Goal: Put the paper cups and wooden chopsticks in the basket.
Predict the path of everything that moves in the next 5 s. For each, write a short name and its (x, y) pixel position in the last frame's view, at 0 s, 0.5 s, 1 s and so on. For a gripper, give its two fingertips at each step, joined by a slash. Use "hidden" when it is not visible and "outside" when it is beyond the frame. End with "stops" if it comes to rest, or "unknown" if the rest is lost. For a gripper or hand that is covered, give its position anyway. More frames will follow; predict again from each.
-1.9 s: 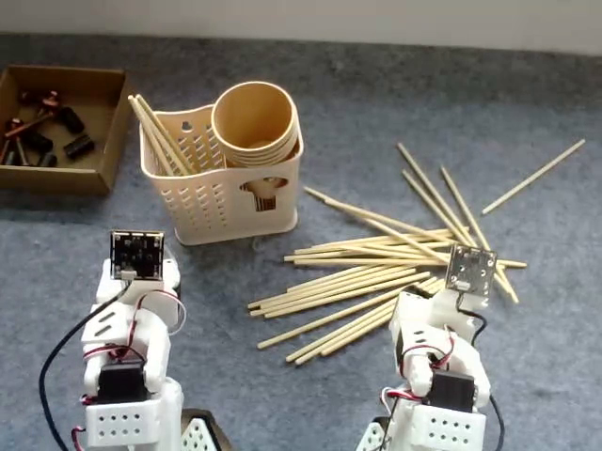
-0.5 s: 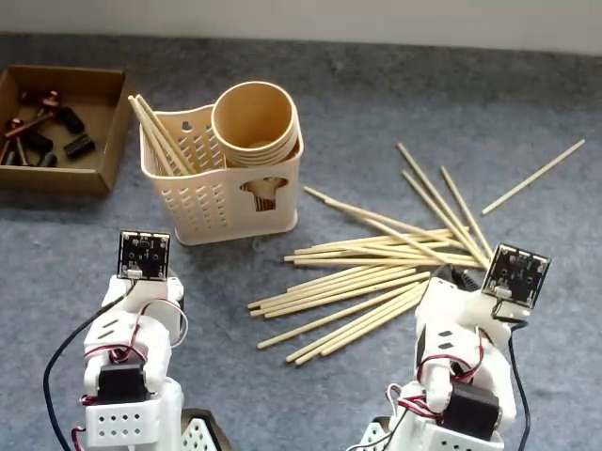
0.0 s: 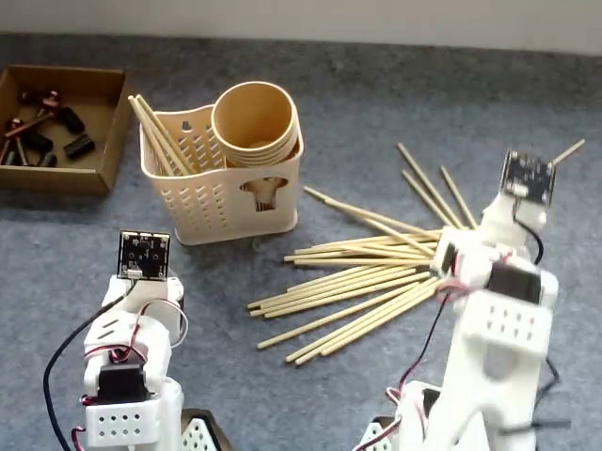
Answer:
wooden chopstick: (533, 177) (533, 177) (533, 177) hidden hidden (527, 182) (528, 182) hidden (503, 183) (510, 162) (490, 113)
right gripper: (455, 244)/(466, 245) (474, 222)/(490, 228) (492, 200)/(515, 210) (498, 200)/(520, 209) (507, 199)/(525, 206) (517, 200)/(528, 204) (520, 198)/(529, 201) (516, 196)/(525, 198) (505, 197)/(515, 198) (504, 179)/(514, 180) (483, 146)/(493, 146)

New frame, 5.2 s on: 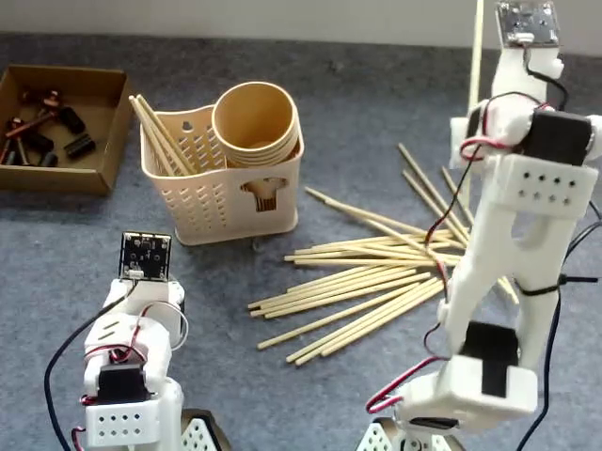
wooden chopstick: (473, 89) (348, 81) (218, 70) (170, 77) (169, 89) (176, 147) stops
left gripper: (150, 289)/(161, 289) (150, 289)/(161, 289) (150, 289)/(161, 289) (150, 289)/(161, 289) (150, 289)/(161, 289) (150, 289)/(161, 289) (150, 289)/(161, 289) (151, 303)/(163, 303) (152, 338)/(164, 338) stops
right gripper: (466, 132)/(476, 132) (344, 116)/(356, 114) (215, 86)/(228, 86) (167, 88)/(179, 88) (170, 114)/(182, 112) (170, 113)/(191, 101) (193, 144)/(210, 130) (286, 179)/(306, 167) (344, 213)/(364, 206) (393, 245)/(412, 242) (404, 274)/(418, 271)

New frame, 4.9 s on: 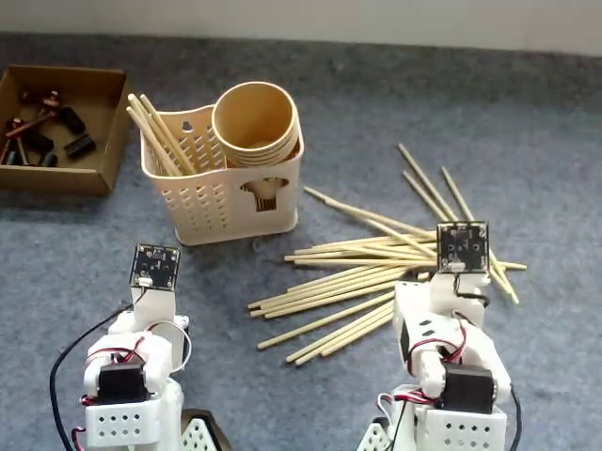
wooden chopstick: (439, 257) (439, 257) (439, 257) (439, 257) (439, 257) (439, 257) (432, 260) (428, 261) (426, 267) (425, 278) (425, 289)
wooden chopstick: (380, 262) (380, 262) (380, 262) (380, 262) (380, 262) (380, 262) (380, 266) (380, 269) (380, 274) (378, 283) (376, 297)
wooden chopstick: (399, 225) (399, 225) (399, 225) (399, 225) (399, 225) (400, 226) (405, 217) (409, 211) stops
right gripper: (404, 273)/(418, 271) (407, 276)/(420, 274) (412, 277)/(427, 275) (416, 263)/(434, 262) (396, 246)/(416, 236) (389, 246)/(409, 233) (386, 247)/(407, 232) (386, 248)/(407, 232) (386, 253)/(408, 235) (388, 262)/(409, 244) (389, 272)/(410, 255)

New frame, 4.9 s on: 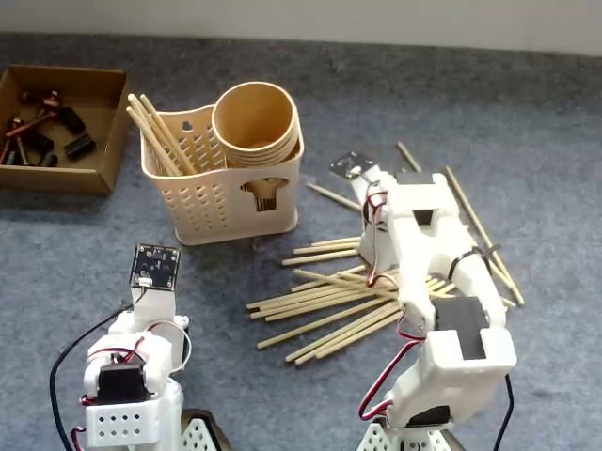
wooden chopstick: (425, 288) (423, 290) (422, 291) (422, 291) (422, 291) (422, 291) (422, 291) (419, 303) (413, 314) (410, 303) (413, 307)
wooden chopstick: (377, 291) (370, 319) (368, 323) (369, 320) (369, 320) (369, 320) (369, 320) (365, 323) (359, 326) stops
right gripper: (389, 272)/(410, 255) (389, 272)/(410, 255) (385, 270)/(405, 253) (376, 291)/(395, 273) (374, 296)/(391, 276) (375, 295)/(391, 276) (376, 295)/(392, 276) (377, 293)/(390, 280) (381, 291)/(390, 284) (390, 289)/(399, 283) (391, 292)/(399, 285)

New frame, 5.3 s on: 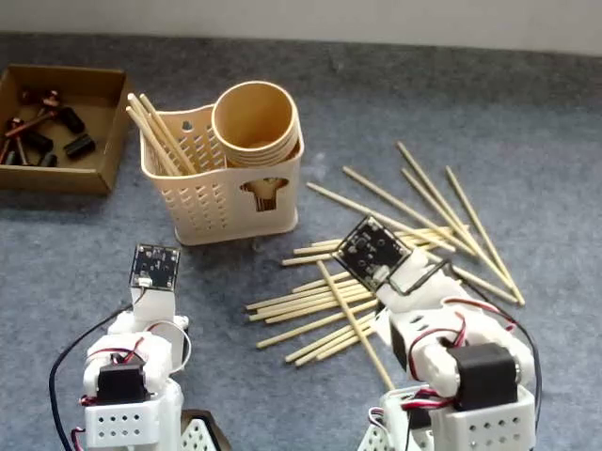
wooden chopstick: (415, 310) (419, 315) (419, 294) (395, 255) (331, 191) (259, 123) (209, 103) (187, 114) (199, 152) (211, 190) (211, 190)
right gripper: (393, 292)/(402, 286) (396, 293)/(404, 287) (398, 268)/(409, 263) (381, 223)/(393, 220) (323, 158)/(337, 155) (257, 90)/(273, 86) (199, 69)/(213, 64) (172, 76)/(184, 70) (189, 110)/(201, 101) (206, 143)/(217, 133) (253, 207)/(260, 206)

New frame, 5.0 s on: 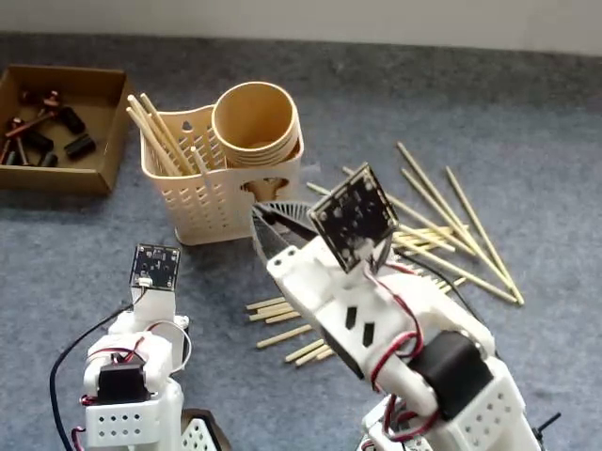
wooden chopstick: hidden (357, 325) (357, 325) (357, 325) (357, 325) (357, 325) (349, 329) (346, 319) (348, 308) (343, 279) (288, 214)
right gripper: (253, 207)/(260, 206) (339, 249)/(345, 247) (355, 267)/(362, 265) (371, 286)/(378, 284) (362, 304)/(376, 301) (345, 325)/(365, 318) (341, 327)/(353, 322) (338, 311)/(349, 307) (340, 297)/(350, 294) (336, 269)/(346, 266) (280, 211)/(293, 208)

